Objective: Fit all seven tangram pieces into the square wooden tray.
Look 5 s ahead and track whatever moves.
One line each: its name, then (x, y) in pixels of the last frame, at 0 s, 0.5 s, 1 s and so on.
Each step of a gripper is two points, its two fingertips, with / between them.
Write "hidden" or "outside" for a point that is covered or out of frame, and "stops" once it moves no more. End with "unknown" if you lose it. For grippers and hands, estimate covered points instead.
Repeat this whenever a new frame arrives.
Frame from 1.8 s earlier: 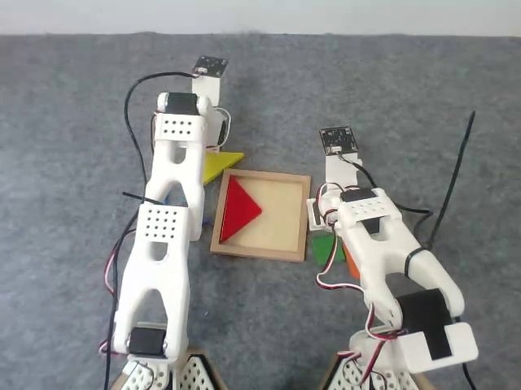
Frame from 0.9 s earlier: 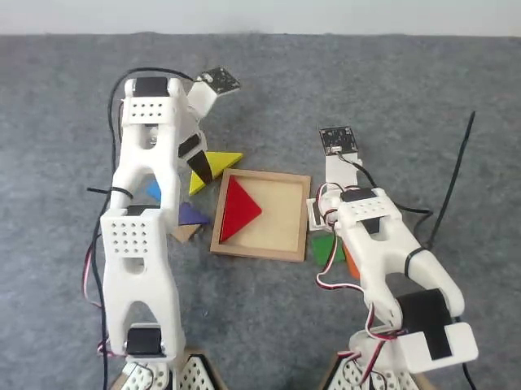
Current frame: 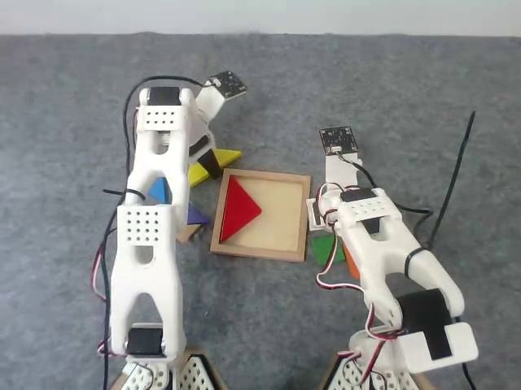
left gripper: (189, 157)/(217, 178) (189, 155)/(220, 176) (191, 157)/(221, 177) (192, 151)/(217, 169) (193, 147)/(214, 162) (194, 149)/(212, 161) (193, 153)/(215, 171) (193, 156)/(218, 180) stops

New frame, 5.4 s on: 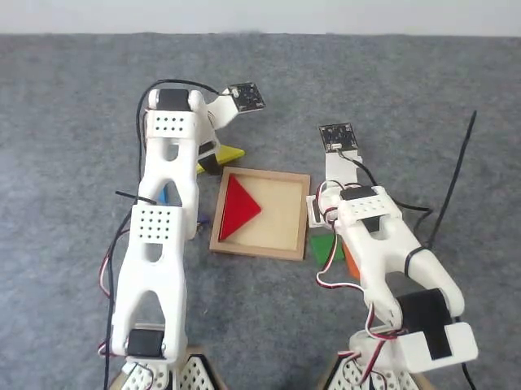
square wooden tray: (260, 214) (260, 214) (260, 214) (260, 214) (260, 214) (260, 214) (260, 214) (262, 226) stops
red large triangle: (237, 208) (237, 208) (237, 208) (237, 208) (237, 208) (237, 208) (237, 209) (239, 220) stops
left gripper: (199, 153)/(216, 175) (199, 153)/(215, 173) (189, 148)/(203, 166) (170, 132)/(183, 137) (159, 145)/(172, 141) (167, 152)/(178, 149) (176, 163)/(188, 163) (186, 171)/(198, 171) (186, 156)/(199, 156) (189, 154)/(201, 153) (195, 161)/(206, 161)
right gripper: (321, 221)/(330, 220) (321, 221)/(330, 220) (321, 219)/(330, 218) (311, 203)/(320, 200) (262, 170)/(271, 168) (235, 166)/(243, 163) (238, 177)/(246, 173) (258, 167)/(267, 164) (291, 131)/(300, 129) (336, 139)/(348, 136) (360, 198)/(370, 196)

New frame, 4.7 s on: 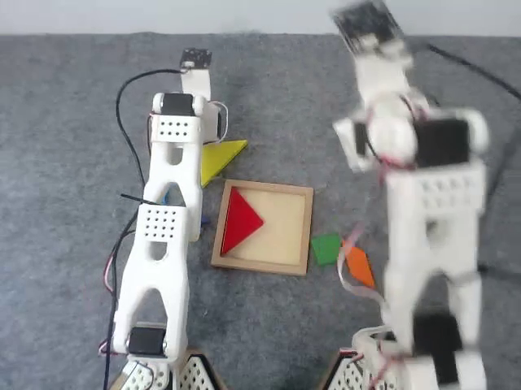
yellow large triangle: (216, 158) (217, 163) (217, 163) (213, 173) (210, 181) stops
left gripper: (194, 158)/(205, 158) (195, 163)/(206, 163) (199, 160)/(210, 161) (192, 158)/(210, 160) (186, 157)/(210, 162) (184, 163)/(212, 175) (184, 168)/(214, 185) (185, 167)/(214, 184) (188, 168)/(216, 184) (192, 170)/(221, 186) (195, 172)/(226, 188)
right gripper: (358, 154)/(370, 152) (361, 227)/(370, 226) (343, 236)/(353, 235) (342, 236)/(352, 234) (339, 237)/(348, 235) (322, 243)/(332, 242) (308, 248)/(317, 247) (304, 244)/(313, 244) (302, 239)/(311, 240) stops

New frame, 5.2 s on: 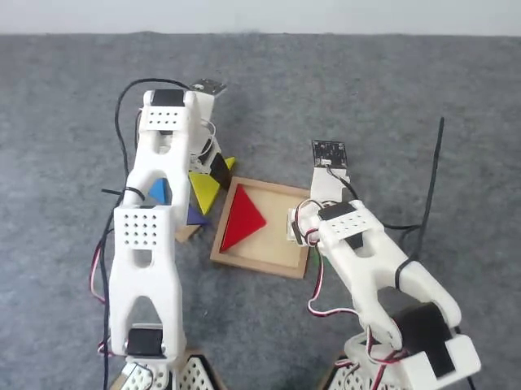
yellow large triangle: (209, 180) (213, 181) (217, 181) (221, 182) (227, 187) (230, 189) (224, 186) (246, 197) (276, 212) (287, 218) (287, 219)
square wooden tray: (264, 227) (265, 229) (265, 230) (266, 231) (269, 236) (272, 240) stops
red large triangle: (242, 219) (243, 220) (243, 220) (244, 221) (250, 226) (255, 229) stops
green square: (327, 250) (328, 252) (329, 253) (330, 254) (331, 259) stops
left gripper: (197, 173)/(228, 189) (201, 173)/(225, 186) (204, 174)/(222, 182) (208, 174)/(219, 179) (217, 191)/(227, 195) (223, 202)/(232, 207) (217, 195)/(227, 197) (240, 205)/(251, 207) (270, 221)/(281, 221) (258, 221)/(276, 217) (142, 195)/(181, 172)
right gripper: (302, 239)/(311, 240) (302, 239)/(311, 240) (302, 239)/(311, 240) (302, 239)/(311, 240) (305, 237)/(314, 238) (309, 234)/(318, 235) (317, 227)/(326, 227) (333, 229)/(342, 229) (350, 233)/(359, 233) (355, 233)/(365, 232) (348, 225)/(363, 223)

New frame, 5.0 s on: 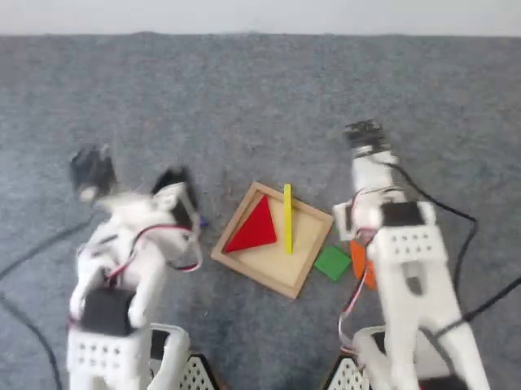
yellow large triangle: (287, 219) (287, 219) (287, 219) (286, 205) (289, 205) (296, 213) (298, 220) (295, 215) (291, 202) (291, 203) (283, 210)
left gripper: (142, 195)/(181, 172) (126, 221)/(144, 213) (125, 229)/(141, 220) stops
right gripper: (348, 225)/(363, 223) (283, 242)/(298, 232) (282, 233)/(296, 227) (289, 220)/(298, 212) (295, 217)/(302, 209) (302, 221)/(307, 212) (301, 224)/(306, 215) (297, 219)/(302, 210) (294, 207)/(299, 198) (294, 214)/(300, 204) (278, 232)/(282, 221)

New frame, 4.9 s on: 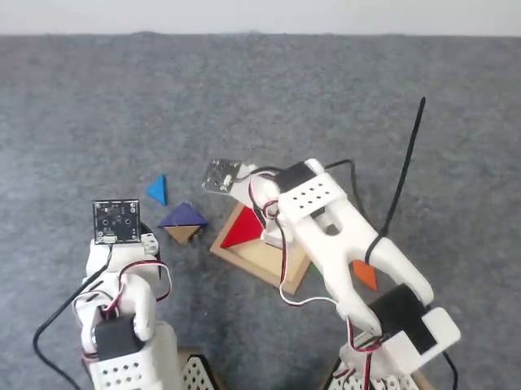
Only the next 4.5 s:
yellow large triangle: (283, 210) (282, 210) (282, 210) (282, 210) (282, 210) (276, 203) (274, 202) (274, 202) (267, 203) (260, 204)
red large triangle: (250, 223) (250, 223) (250, 223) (250, 223) (250, 223) (247, 220) (247, 219) (247, 219) (245, 226) (244, 233)
right gripper: (278, 232)/(282, 221) (279, 232)/(284, 221) (313, 240)/(322, 234) (305, 249)/(313, 243) (300, 249)/(308, 243) (294, 236)/(302, 230) (303, 232)/(311, 227) (310, 228)/(319, 225) (305, 218)/(314, 215) (299, 207)/(308, 204)

